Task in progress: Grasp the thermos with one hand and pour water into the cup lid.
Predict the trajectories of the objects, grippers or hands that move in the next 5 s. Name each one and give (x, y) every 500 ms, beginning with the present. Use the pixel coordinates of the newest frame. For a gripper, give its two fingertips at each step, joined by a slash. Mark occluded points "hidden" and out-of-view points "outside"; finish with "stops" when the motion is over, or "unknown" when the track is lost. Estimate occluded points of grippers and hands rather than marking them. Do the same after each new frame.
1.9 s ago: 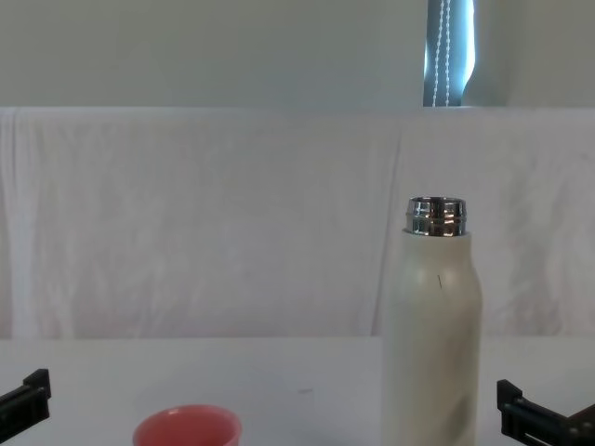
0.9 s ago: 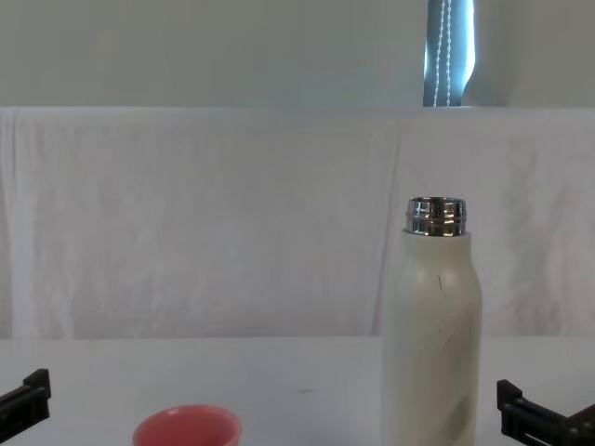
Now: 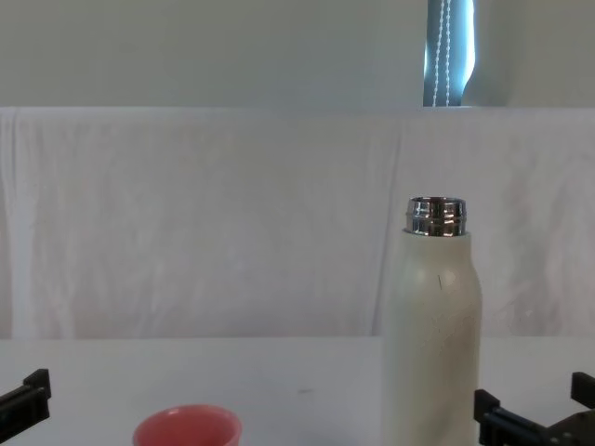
cream thermos with steel neck: (432, 347) (432, 346) (432, 346) (431, 345) (427, 344) (424, 343) (424, 341) (419, 311) (415, 283) (410, 264) (394, 260)
robot's right gripper: (481, 382)/(575, 371) (431, 371)/(523, 358) (401, 353)/(491, 340) (390, 342)/(477, 330) (380, 337)/(464, 326) (379, 337)/(462, 326) (381, 336)/(461, 326) (378, 291)/(459, 278) (370, 272)/(448, 256) (366, 256)/(442, 220) (345, 278)/(413, 218)

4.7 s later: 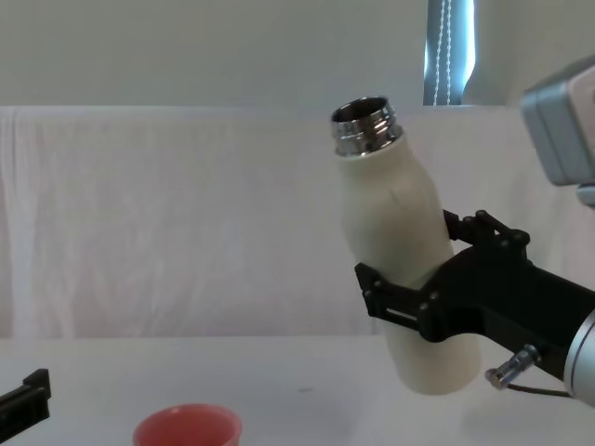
cream thermos with steel neck: (407, 255) (385, 264) (371, 287) (363, 310) (355, 326) (353, 335) (353, 335) (340, 332) (337, 335) (336, 336) (341, 325)
robot's right gripper: (360, 258)/(434, 213) (342, 288)/(406, 222) (337, 313)/(394, 237) (329, 351)/(374, 265) (325, 371)/(359, 280) (326, 382)/(354, 291) (326, 384)/(349, 292) (315, 380)/(336, 289) (310, 383)/(326, 291) (315, 385)/(329, 294) (322, 374)/(333, 284)

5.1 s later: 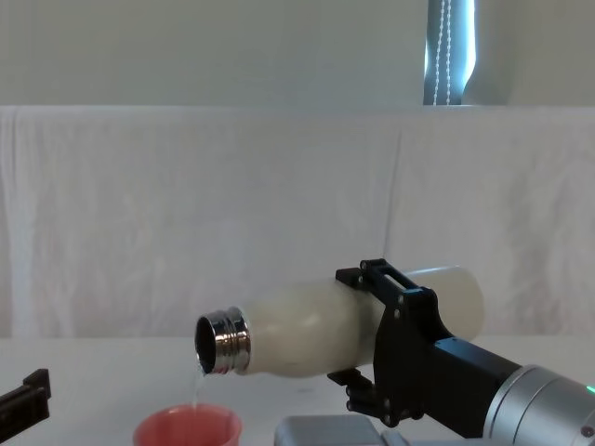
cream thermos with steel neck: (342, 322) (346, 313) (346, 309) (345, 307) (345, 306) (347, 306) (342, 310) (334, 304) (333, 286) (338, 273) (359, 261)
robot's right gripper: (322, 372)/(333, 282) (324, 363)/(336, 273) (325, 359)/(337, 269) (324, 356)/(335, 267) (325, 356)/(336, 267) (326, 356)/(337, 266) (321, 357)/(337, 267) (309, 356)/(330, 264) (306, 332)/(339, 239) (308, 313)/(355, 225) (323, 296)/(382, 217)

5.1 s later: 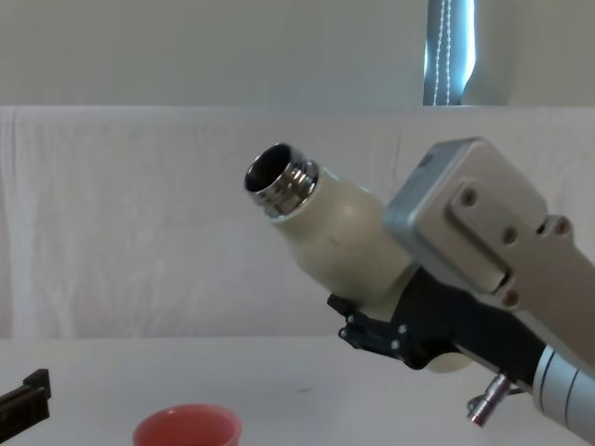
cream thermos with steel neck: (363, 258) (402, 254) (440, 260) (472, 270) (458, 292) (430, 320) (402, 327) (384, 333) (379, 337) (381, 341) (383, 344)
robot's right gripper: (327, 293)/(387, 215) (358, 271)/(430, 208) (396, 263)/(473, 212) (424, 268)/(505, 233) (412, 284)/(493, 258) (387, 314)/(466, 297) (356, 326)/(435, 309) (338, 331)/(416, 313) (337, 335)/(413, 316) (342, 332)/(418, 314) (340, 334)/(420, 315)

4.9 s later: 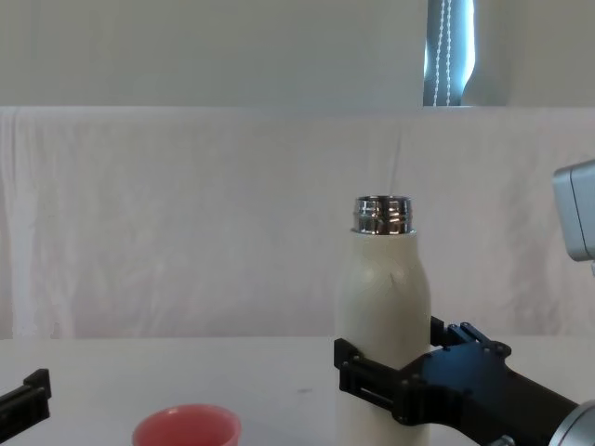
robot's right gripper: (340, 334)/(420, 314) (340, 334)/(420, 315) (352, 339)/(433, 322) (357, 348)/(438, 330) (370, 365)/(452, 345) (380, 376)/(464, 355) (394, 386)/(479, 363) (410, 397)/(495, 374) stops

